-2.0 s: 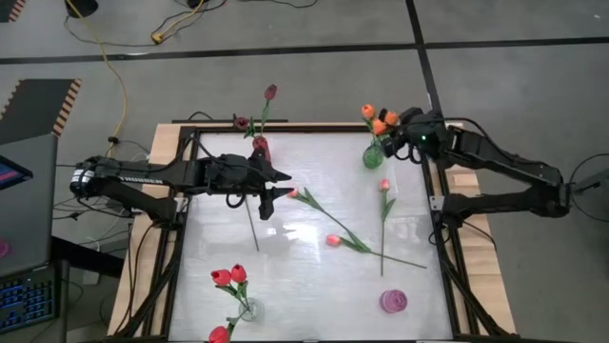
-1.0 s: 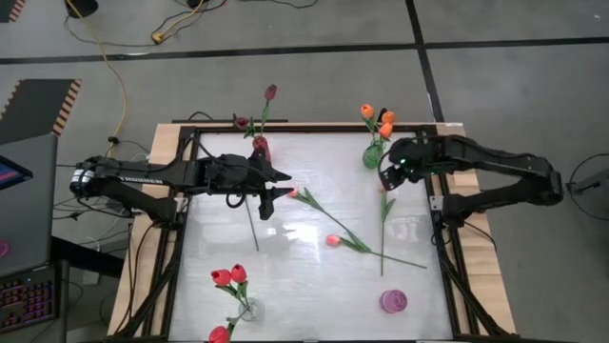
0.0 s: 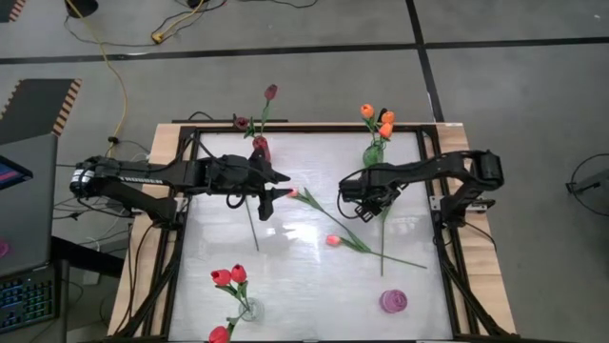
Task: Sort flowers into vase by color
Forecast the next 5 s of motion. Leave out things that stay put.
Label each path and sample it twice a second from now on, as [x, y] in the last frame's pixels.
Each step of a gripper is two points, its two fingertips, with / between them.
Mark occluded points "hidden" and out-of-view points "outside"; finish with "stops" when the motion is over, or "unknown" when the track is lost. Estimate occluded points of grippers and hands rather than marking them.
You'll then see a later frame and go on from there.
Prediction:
pink tulip: [384, 221] [384, 221] [386, 221] [393, 219] [391, 217] [393, 218] [397, 219] [404, 234] [411, 248] [416, 261] [414, 265]
robot's right gripper: [381, 205]/[390, 197] [381, 205]/[390, 198] [383, 203]/[389, 200] [384, 202]/[385, 202] [378, 201]/[379, 201] [390, 193]/[391, 192] [394, 209]/[393, 208] [410, 239]/[409, 238] [419, 255]/[417, 253] [418, 258]/[417, 257] [415, 263]/[414, 260]

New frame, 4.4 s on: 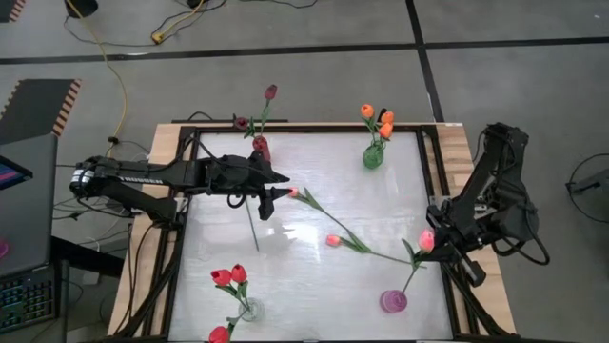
pink tulip: [417, 260] [415, 264] [413, 268] [409, 269] [402, 266] [408, 277] stops
robot's left gripper: [289, 181]/[292, 190] [289, 181]/[292, 190] [289, 180]/[292, 190] [289, 180]/[292, 190] [289, 180]/[292, 189] [285, 182]/[287, 192] [281, 183]/[284, 192] [260, 191]/[265, 198] [246, 195]/[253, 199] [242, 193]/[250, 197] [240, 187]/[248, 190]
robot's right gripper: [418, 258]/[417, 257] [415, 261]/[414, 258] [415, 268]/[413, 265] [414, 268]/[412, 264] [408, 263]/[403, 253] [421, 283]/[410, 268] [425, 286]/[415, 272] [411, 255]/[407, 243] [398, 217]/[400, 206] [393, 212]/[397, 201] [391, 216]/[394, 205]

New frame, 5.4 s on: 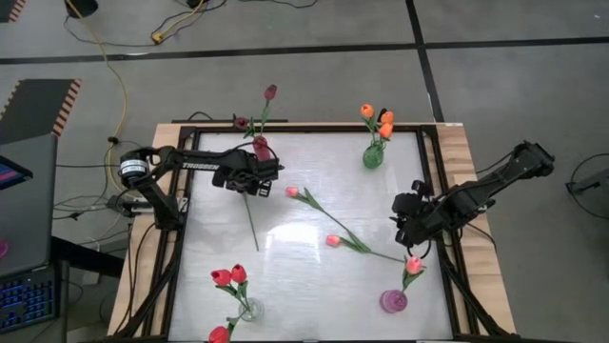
dark purple tulip: [247, 204] [245, 204] [242, 205] [244, 204] [263, 199] [289, 190] [319, 168] [314, 150] [293, 131] [263, 131] [264, 135]
robot's left gripper: [239, 187]/[248, 189] [237, 192]/[245, 193] [243, 192]/[245, 192] [248, 191]/[248, 191] [272, 190]/[272, 190] [300, 186]/[300, 186] [329, 168]/[329, 168] [324, 153]/[324, 153] [298, 134]/[298, 134] [269, 129]/[269, 129] [268, 131]/[268, 131]

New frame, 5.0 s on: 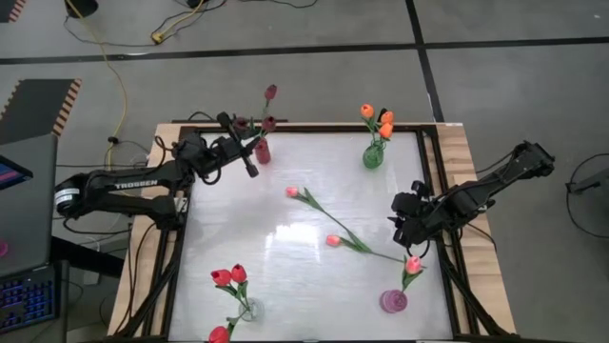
dark purple tulip: [264, 135] [261, 127] [258, 122] [258, 129] stops
robot's left gripper: [268, 131]/[268, 131] [264, 123]/[264, 123] [259, 119]/[260, 121] [255, 119]/[262, 126] [247, 124]/[254, 133] [257, 155]/[259, 166] [268, 180]/[269, 187] [273, 182]/[273, 190] stops
robot's right gripper: [388, 217]/[392, 206] [388, 217]/[392, 206] [388, 217]/[392, 206] [388, 217]/[392, 206] [388, 217]/[392, 207] [382, 222]/[386, 211] [376, 241]/[379, 230] [375, 248]/[379, 238] [374, 246]/[378, 236] [369, 234]/[374, 225] [366, 249]/[371, 240]

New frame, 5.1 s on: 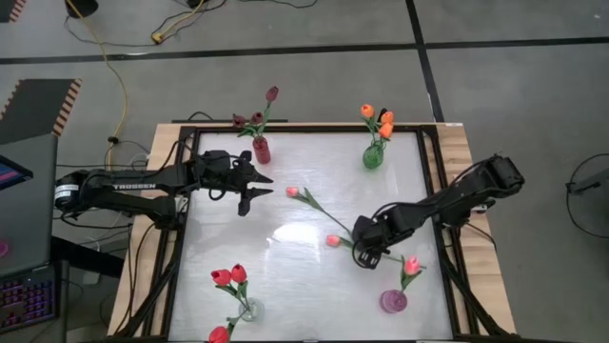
pink tulip: [370, 252] [370, 252] [369, 250] [367, 247] [364, 245] [378, 228] [392, 212] [419, 219] [443, 240] [443, 272] [434, 295]
robot's right gripper: [367, 251]/[372, 242] [370, 258]/[375, 249] [373, 260]/[376, 252] [374, 256]/[374, 256] [370, 251]/[370, 251] [370, 228]/[370, 228] [386, 216]/[386, 216] [412, 228]/[412, 228] [439, 252]/[438, 252] [434, 283]/[434, 282] [423, 301]/[423, 300]

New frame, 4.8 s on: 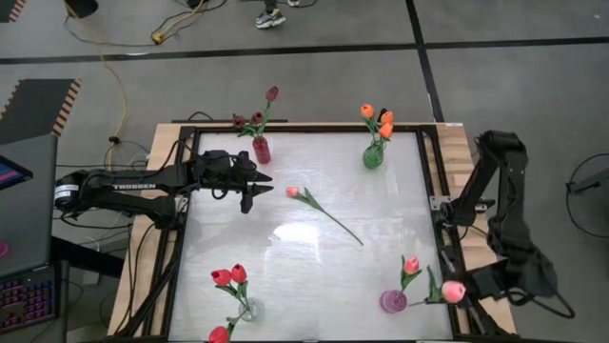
pink tulip: [438, 295] [428, 295] [420, 293] [416, 294] [416, 298] [416, 296] [416, 294] [413, 295] [404, 299] [396, 303] [391, 306]
robot's right gripper: [428, 300]/[428, 300] [422, 301]/[421, 300] [414, 296]/[414, 295] [414, 299]/[413, 297] [414, 302]/[413, 300] [417, 308]/[413, 297] [428, 310]/[422, 297] [419, 307]/[413, 295] [418, 305]/[413, 293] [429, 294]/[423, 283] [428, 261]/[422, 251]

